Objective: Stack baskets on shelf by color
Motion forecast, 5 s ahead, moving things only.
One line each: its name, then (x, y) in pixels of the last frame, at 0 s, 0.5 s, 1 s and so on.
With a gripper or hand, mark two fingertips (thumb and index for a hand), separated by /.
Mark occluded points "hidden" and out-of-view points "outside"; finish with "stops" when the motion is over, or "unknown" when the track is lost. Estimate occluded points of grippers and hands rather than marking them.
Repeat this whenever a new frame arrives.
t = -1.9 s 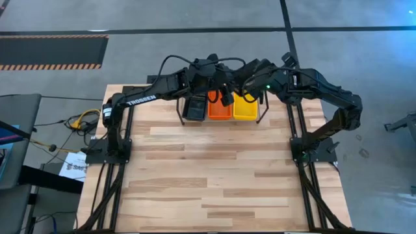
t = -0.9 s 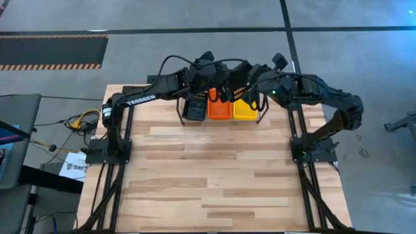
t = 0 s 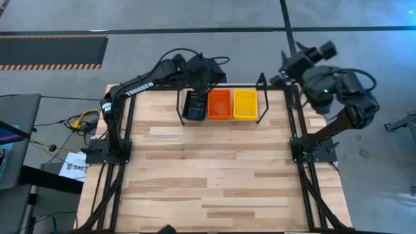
black slotted basket: (208, 76) (196, 69) (188, 73) (192, 77) (195, 88) (199, 96) (199, 97) (197, 97) (201, 97) (200, 100) (202, 103)
robot's left gripper: (197, 72)/(197, 72) (185, 67)/(185, 67) (178, 74)/(178, 74) (187, 80)/(187, 80) (197, 93)/(197, 93) (189, 98)/(189, 98) (190, 100)/(190, 100) (187, 98)/(187, 98) (193, 101)/(193, 101) (193, 96)/(193, 96) (191, 102)/(192, 102)
robot's right gripper: (280, 52)/(294, 42) (301, 55)/(313, 48) (301, 56)/(312, 49) (297, 57)/(308, 50) (289, 62)/(299, 55) (285, 64)/(294, 57) (281, 66)/(291, 59) stops

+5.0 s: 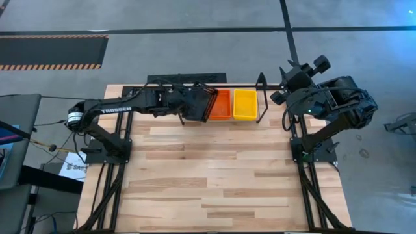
robot's left gripper: (191, 102)/(192, 102) (191, 108)/(191, 108) (193, 103)/(193, 103) (193, 100)/(193, 100) (191, 101)/(192, 101) (190, 99)/(193, 101) (192, 95)/(196, 97) (195, 88)/(198, 90) (174, 79)/(175, 80) (161, 81)/(161, 81) (153, 78)/(153, 78)
robot's right gripper: (281, 66)/(289, 59) (281, 66)/(289, 60) (280, 67)/(287, 61) (279, 69)/(286, 62) (279, 69)/(286, 62) (279, 69)/(286, 62) (279, 69)/(286, 62) (279, 68)/(286, 62) (269, 72)/(271, 70) (221, 81)/(222, 79) (197, 87)/(197, 86)

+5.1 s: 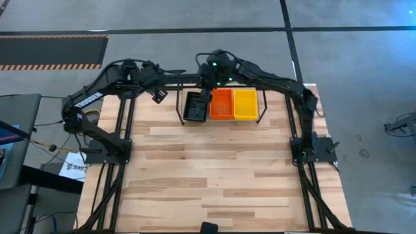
human hand: outside outside (217, 228)/(220, 221) (219, 225)/(222, 218) (218, 224)/(221, 218) (216, 223)/(218, 216) (214, 222)/(216, 215) (211, 219)/(216, 215) (212, 217)/(220, 213) (226, 230)/(231, 224) outside
robot's right gripper: (195, 87)/(195, 86) (195, 95)/(196, 91) (200, 97)/(201, 91) (203, 95)/(204, 90) (203, 100)/(204, 96) (201, 93)/(201, 91) (200, 96)/(200, 94) (201, 97)/(201, 93) (200, 93)/(201, 86) (210, 73)/(211, 67) (258, 49)/(258, 49)

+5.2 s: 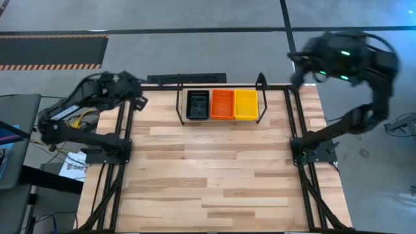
robot's left gripper: (133, 85)/(133, 85) (148, 102)/(148, 102) stops
robot's right gripper: (284, 54)/(284, 54) (294, 87)/(294, 87) (283, 107)/(283, 107) (270, 104)/(270, 104) (250, 103)/(250, 103) (221, 102)/(221, 102) (211, 102)/(211, 102) (216, 99)/(216, 99) (215, 99)/(215, 99) (214, 97)/(214, 97) (223, 85)/(223, 85)

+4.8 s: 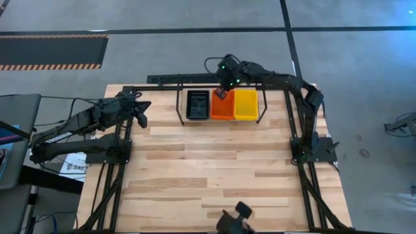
robot's right gripper: (219, 87)/(219, 87) (221, 90)/(221, 90) (216, 87)/(216, 87) (221, 97)/(221, 97) (217, 106)/(217, 106) (216, 109)/(216, 109) (216, 97)/(216, 97) (217, 93)/(217, 93) (214, 97)/(214, 97) (219, 114)/(219, 114) (222, 118)/(222, 118)

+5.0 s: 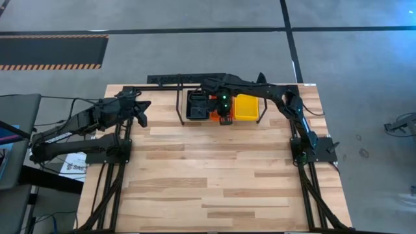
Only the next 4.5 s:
robot's right gripper: (222, 118)/(222, 118) (222, 97)/(222, 97) (242, 110)/(242, 110) (250, 113)/(250, 113) (249, 115)/(249, 115) (255, 117)/(255, 117) (258, 116)/(258, 116) (252, 111)/(252, 111) (242, 114)/(242, 114) (238, 116)/(238, 116)

